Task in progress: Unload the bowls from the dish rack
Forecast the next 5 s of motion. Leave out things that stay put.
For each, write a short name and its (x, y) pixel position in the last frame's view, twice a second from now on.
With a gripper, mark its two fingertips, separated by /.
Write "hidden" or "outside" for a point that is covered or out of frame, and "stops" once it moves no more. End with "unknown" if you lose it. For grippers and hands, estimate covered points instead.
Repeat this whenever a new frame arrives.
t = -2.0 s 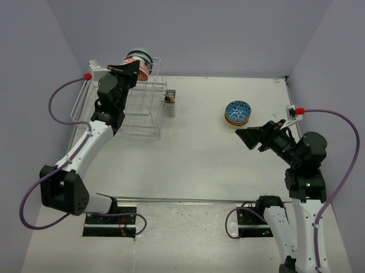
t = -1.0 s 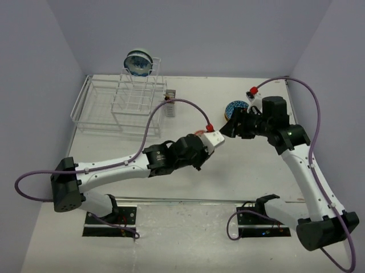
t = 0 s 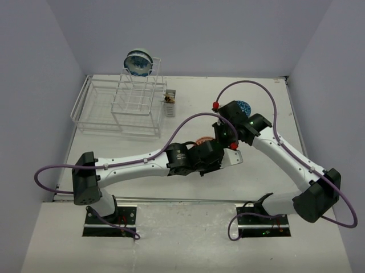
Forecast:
orange patterned bowl: (205, 147) (236, 110) (239, 106) (237, 109) (238, 110) stops
robot's left gripper: (211, 162)/(212, 165) (177, 126)/(198, 142) (159, 140)/(180, 153) (161, 144)/(181, 158) (160, 143)/(181, 153) (153, 135)/(175, 140) (135, 81)/(157, 73) (128, 67)/(139, 49) (136, 66)/(143, 48) (136, 59)/(137, 55) (139, 57)/(139, 57)
robot's right gripper: (217, 148)/(217, 148) (244, 116)/(245, 117) (249, 111)/(249, 112) (244, 110)/(248, 113) (250, 112)/(252, 114) (249, 118)/(250, 118) (252, 100)/(258, 105) (238, 120)/(246, 123) (235, 135)/(243, 136) stops

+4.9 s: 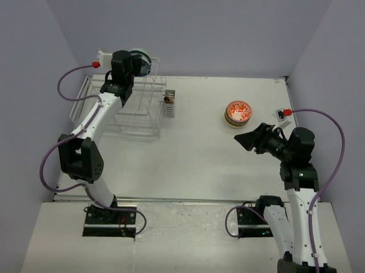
blue and white floral bowl: (137, 64) (136, 63) (135, 63) (154, 68) (183, 112) (194, 146) (195, 148) (198, 142) (225, 119) (241, 107) (239, 108)
robot's left gripper: (139, 57)/(139, 57) (137, 56)/(137, 55) (134, 53)/(134, 53) (152, 59)/(153, 59) (194, 116)/(194, 116) (200, 160)/(200, 160) (201, 162)/(201, 162) (200, 157)/(202, 160) (176, 137)/(195, 150) (157, 145)/(178, 155) (158, 149)/(178, 159)
robot's right gripper: (236, 136)/(244, 137) (236, 136)/(244, 136) (236, 135)/(244, 136) (237, 132)/(245, 132) (239, 118)/(251, 121) (209, 133)/(222, 132) (206, 149)/(208, 148) (205, 146)/(205, 146) (240, 121)/(240, 121) (253, 110)/(254, 110) (249, 109)/(252, 111)

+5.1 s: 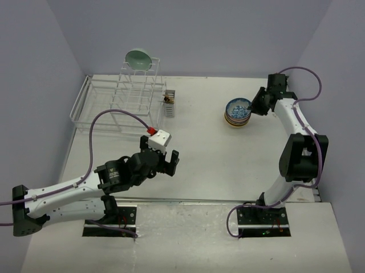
pale green bowl: (139, 59) (139, 59) (139, 59) (139, 59) (139, 59) (139, 59) (138, 59) (144, 55) (163, 44) (191, 158) (190, 164)
robot's left gripper: (159, 149)/(178, 159) (159, 147)/(180, 156) (155, 127)/(177, 129) (138, 86)/(159, 78) (138, 66)/(147, 49) (137, 63)/(144, 46) (142, 50)/(142, 49) (142, 48)/(142, 47) (167, 37)/(168, 37) (200, 177)/(200, 177) (192, 179)/(193, 180)
robot's right gripper: (248, 109)/(252, 111) (250, 112)/(253, 114) (251, 114)/(251, 115) (251, 103)/(257, 108) (247, 104)/(254, 108) (246, 113)/(254, 114) (245, 117)/(252, 118) (245, 117)/(252, 118) (243, 115)/(255, 116) (240, 116)/(255, 119) (204, 155)/(215, 152)

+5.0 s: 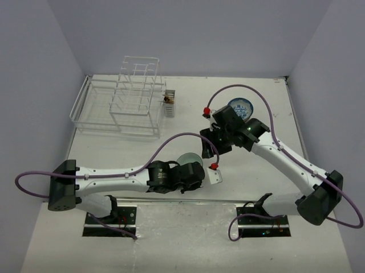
pale green bowl: (189, 164) (187, 164) (187, 164) (187, 163) (229, 115) (237, 103) (238, 104) (239, 106) stops
robot's left gripper: (192, 179)/(192, 180) (189, 180)/(189, 181) (190, 180)/(190, 181) (191, 176)/(192, 180) (173, 151)/(187, 172) (166, 164)/(180, 183) (166, 164)/(179, 184) (166, 165)/(179, 184) (154, 158)/(173, 172) (142, 154)/(164, 161) (135, 143)/(157, 144)
robot's right gripper: (203, 156)/(213, 153) (200, 161)/(208, 158) (195, 156)/(201, 154) (199, 160)/(199, 160) (237, 120)/(238, 120) (248, 106)/(248, 106) (248, 109)/(249, 109) (249, 109)/(251, 110) (250, 106)/(253, 108) (252, 111)/(252, 112) (252, 104)/(261, 108)

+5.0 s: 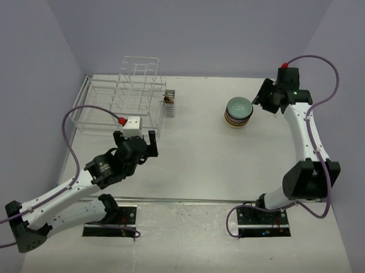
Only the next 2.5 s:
robot's left gripper: (133, 141)/(155, 141) (106, 133)/(129, 127) (107, 141)/(129, 138) (102, 142)/(125, 137) (101, 142)/(124, 137) (97, 142)/(119, 136)
robot's right gripper: (253, 102)/(263, 107) (259, 128)/(281, 134) (258, 145)/(280, 149) (255, 143)/(277, 147) (254, 142)/(275, 145) (252, 141)/(273, 143)

